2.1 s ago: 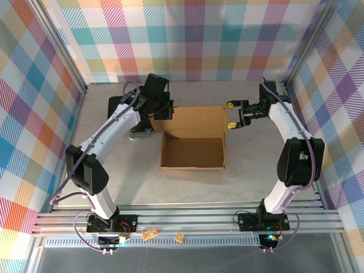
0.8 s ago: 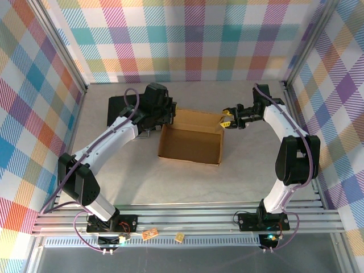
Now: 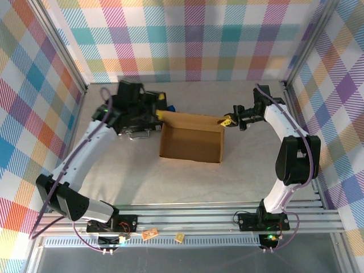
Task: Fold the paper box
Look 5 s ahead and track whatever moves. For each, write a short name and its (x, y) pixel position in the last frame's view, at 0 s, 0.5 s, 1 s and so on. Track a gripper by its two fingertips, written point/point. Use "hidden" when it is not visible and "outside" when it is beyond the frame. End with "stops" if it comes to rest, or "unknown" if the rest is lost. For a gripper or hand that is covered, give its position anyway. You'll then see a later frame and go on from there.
brown cardboard box: (192, 137) (193, 137) (194, 138) (197, 139) (200, 140) (202, 143) (205, 148) (204, 151) (201, 152) stops
robot's left gripper: (161, 111)/(162, 98) (151, 119)/(155, 106) (157, 118)/(161, 107) (166, 120)/(168, 109) (168, 124)/(169, 119) (173, 134)/(174, 130) (173, 145)/(175, 141) (172, 150)/(175, 147) (168, 153)/(172, 150) (164, 155)/(171, 150) (164, 158)/(170, 154)
robot's right gripper: (222, 123)/(222, 123) (224, 123)/(224, 123) (224, 123)/(224, 123) (224, 122)/(224, 122) (225, 121)/(225, 121) (229, 127)/(229, 127) (230, 135)/(230, 135) (231, 139)/(234, 142) (235, 138)/(240, 142) (231, 146)/(236, 149) (231, 151)/(237, 155)

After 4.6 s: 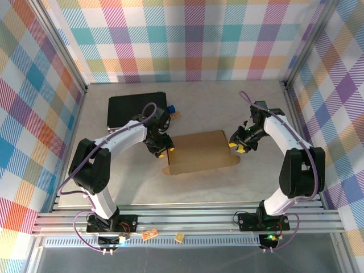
brown cardboard box: (200, 152) (199, 153) (197, 154) (195, 154) (193, 153) (190, 152) (188, 150) (186, 146) (184, 142) (185, 140) (187, 140)
robot's left gripper: (164, 155)/(171, 151) (165, 157)/(170, 154) (167, 155)/(167, 154) (161, 153)/(161, 153) (160, 152)/(160, 152) (159, 152)/(159, 152) (158, 151)/(158, 151) (152, 151)/(156, 148) (141, 147)/(146, 136) (149, 147)/(152, 133) (156, 147)/(159, 135)
robot's right gripper: (231, 146)/(236, 149) (229, 149)/(238, 155) (225, 138)/(234, 146) (221, 141)/(229, 149) (214, 143)/(220, 151) (214, 143)/(221, 151) (211, 144)/(218, 152) (209, 143)/(213, 149) (212, 139)/(214, 146) stops

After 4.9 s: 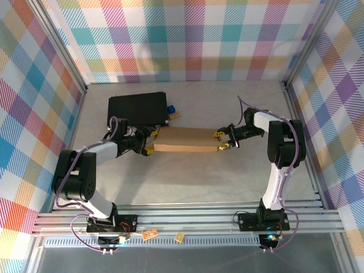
brown cardboard box: (187, 140) (188, 140) (190, 141) (190, 141) (184, 139) (177, 138) (173, 137) stops
robot's left gripper: (155, 147)/(158, 134) (160, 144)/(160, 131) (161, 141)/(161, 132) (159, 147)/(159, 137) (151, 161)/(150, 151) (144, 156)/(142, 147) (144, 152)/(143, 143) stops
robot's right gripper: (213, 138)/(216, 145) (215, 138)/(217, 145) (216, 136)/(219, 145) (218, 132)/(224, 144) (228, 121)/(234, 125) (218, 128)/(226, 123) (210, 121)/(216, 116) (210, 124)/(214, 120) (209, 124)/(209, 124) stops

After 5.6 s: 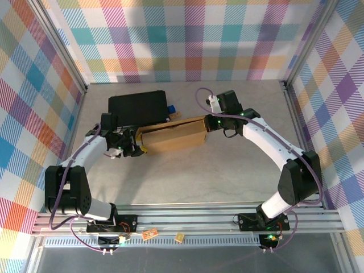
robot's left gripper: (145, 150)/(143, 141) (137, 149)/(135, 131) (115, 136)/(121, 129) (124, 135)/(134, 133) (128, 130)/(137, 129) (134, 127)/(134, 127) (136, 130)/(136, 130) (138, 124)/(138, 124) stops
robot's right gripper: (205, 123)/(205, 123) (201, 116)/(201, 116) (201, 116)/(201, 116) (200, 116)/(200, 116) (200, 116)/(200, 116) (199, 117)/(199, 117) (200, 119)/(200, 119) (202, 120)/(202, 120) stops

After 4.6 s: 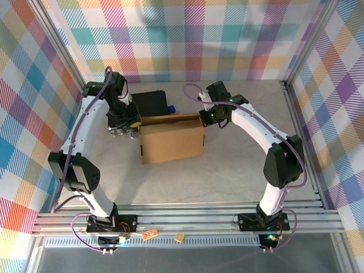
brown cardboard box: (172, 138) (174, 140) (175, 141) (174, 140) (176, 141) (177, 145) (179, 148) (180, 150) (180, 151) stops
robot's left gripper: (139, 124)/(139, 124) (142, 128)/(142, 128) (143, 125)/(143, 125) (141, 124)/(141, 124) (142, 132)/(142, 132) (143, 136)/(143, 136) (144, 141)/(144, 141) (145, 143)/(145, 143) stops
robot's right gripper: (203, 120)/(203, 120) (203, 122)/(203, 122) (204, 122)/(204, 122) (204, 121)/(204, 121) (204, 122)/(204, 122) (204, 124)/(204, 124) (205, 125)/(205, 125) (206, 126)/(206, 126) (205, 125)/(211, 124) (206, 119)/(218, 123) (197, 123)/(204, 141)

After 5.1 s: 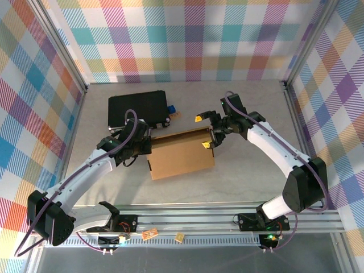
robot's left gripper: (145, 144)/(145, 144) (146, 144)/(146, 144) (148, 145)/(148, 145) (136, 150)/(149, 143) (145, 161)/(148, 145) (149, 158)/(149, 146) (150, 153)/(150, 152) (150, 153)/(150, 152) (150, 153)/(150, 152) stops
robot's right gripper: (196, 123)/(202, 142) (193, 128)/(199, 145) (197, 134)/(201, 146) (198, 135)/(201, 146) (198, 135)/(201, 146) (198, 135)/(201, 146) (198, 136)/(202, 147) (210, 135)/(216, 149) (212, 131)/(217, 143) (212, 132)/(216, 141) (217, 138)/(221, 145)

